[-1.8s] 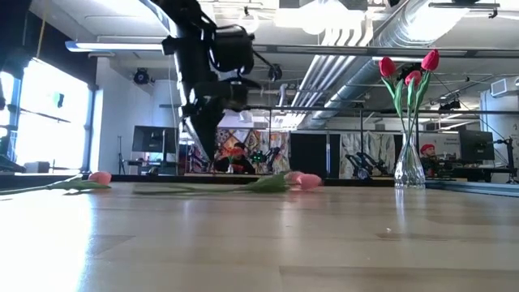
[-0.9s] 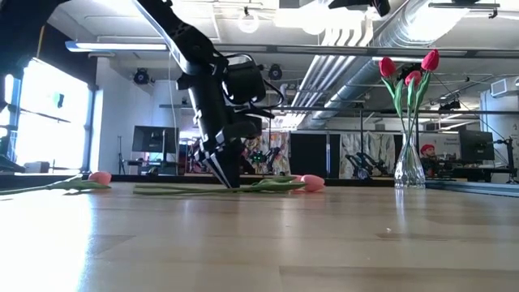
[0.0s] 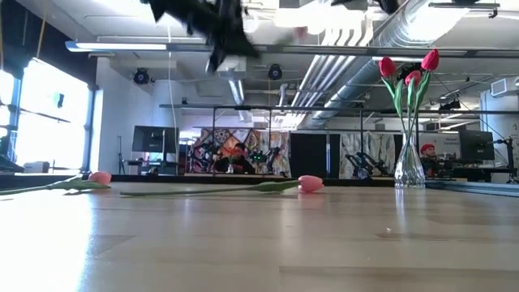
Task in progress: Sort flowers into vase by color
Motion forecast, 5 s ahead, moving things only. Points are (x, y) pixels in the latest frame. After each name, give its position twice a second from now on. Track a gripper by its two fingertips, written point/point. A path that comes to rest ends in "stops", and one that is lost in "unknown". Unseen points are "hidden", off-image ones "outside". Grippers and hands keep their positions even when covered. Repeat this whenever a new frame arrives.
pink tulip with green stem: (253, 49) (258, 32) (263, 15) (267, 1) (264, 2) (233, 2) hidden hidden hidden hidden hidden
robot's left gripper: (263, 60)/(263, 60) outside outside outside outside outside outside outside outside outside outside
robot's right gripper: outside/(331, 6) outside outside outside outside outside outside outside outside outside outside

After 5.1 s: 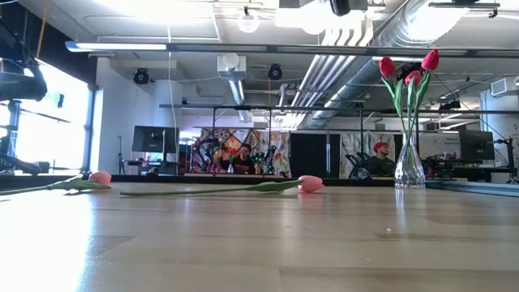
pink tulip with green stem: (65, 185) (65, 185) (65, 185) (65, 185) (65, 185) (66, 185) (70, 185) (90, 165) (120, 109) hidden hidden
robot's left gripper: outside outside (65, 88)/(65, 80) (68, 93)/(70, 86) (91, 126)/(97, 120) (72, 163)/(88, 161) (78, 188)/(92, 189) (101, 178)/(102, 178) (138, 30)/(138, 30) outside outside
robot's right gripper: outside outside/(269, 13) (270, 21)/(285, 43) (269, 34)/(283, 53) (269, 40)/(281, 59) (271, 45)/(282, 62) (271, 46)/(282, 63) (274, 48)/(285, 65) (272, 38)/(284, 59) (273, 22)/(288, 45) (272, 6)/(288, 32)

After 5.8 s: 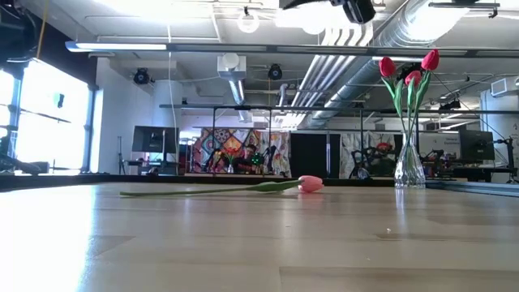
robot's left gripper: outside outside outside outside outside (170, 44)/(171, 33) (228, 123)/(231, 118) (249, 174)/(252, 172) (250, 200)/(253, 199) (245, 204)/(246, 204) (242, 198)/(242, 198)
robot's right gripper: outside/(285, 9) outside outside outside (281, 21)/(299, 45) (304, 53)/(322, 71) (360, 78)/(382, 89) (372, 73)/(396, 84) (376, 68)/(400, 80) (373, 68)/(397, 80) (372, 68)/(395, 80)

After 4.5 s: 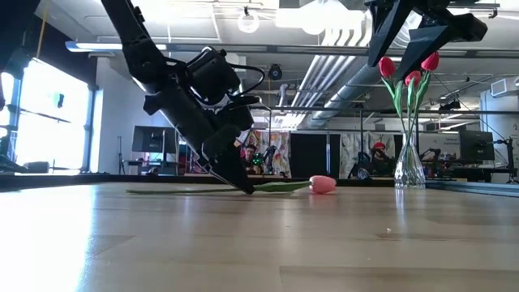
pink tulip with green stem: (249, 188) (244, 188) (211, 116) (178, 45) (154, 2) (146, 2) (159, 8) (217, 7) (242, 10) (238, 16) hidden
robot's left gripper: (245, 204)/(246, 204) (242, 198)/(242, 198) (224, 118)/(224, 118) outside outside outside outside (235, 4)/outside (245, 28)/(245, 5) (259, 8)/(259, 5) outside
robot's right gripper: (373, 68)/(397, 80) (372, 68)/(395, 80) (371, 71)/(394, 82) (301, 23)/(319, 46) outside outside outside outside outside outside outside

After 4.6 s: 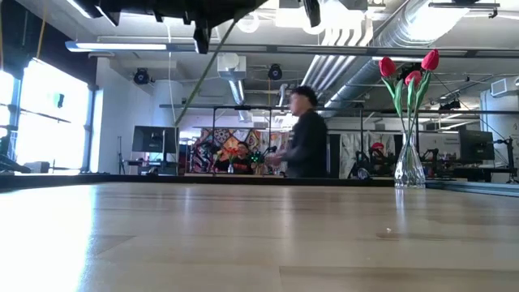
pink tulip with green stem: (238, 16) hidden (70, 4) hidden hidden hidden hidden hidden hidden hidden hidden
robot's left gripper: (258, 5)/(258, 4) outside outside outside outside outside outside outside outside outside outside
robot's right gripper: outside outside outside/(273, 9) (289, 17)/(305, 36) (292, 9)/(309, 29) (292, 10)/(308, 30) (292, 11)/(308, 31) (290, 6)/(306, 27) outside/(302, 22) outside/(301, 22) outside

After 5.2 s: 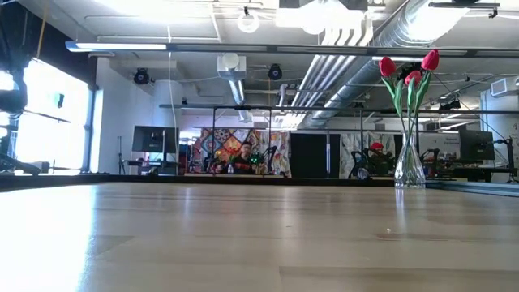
robot's left gripper: outside outside outside (128, 19)/(128, 19) (147, 38)/(147, 38) (146, 53)/(146, 53) (140, 51)/(140, 51) (139, 61)/(139, 61) (139, 61)/(139, 61) (138, 67)/(138, 67) (135, 71)/(135, 71)
robot's right gripper: outside outside outside (388, 16)/(388, 16) (405, 11)/(405, 11) (407, 18)/(407, 18) (402, 12)/(402, 12) (400, 33)/(400, 33) (403, 47)/(403, 47) (402, 54)/(402, 54) (402, 61)/(402, 61)

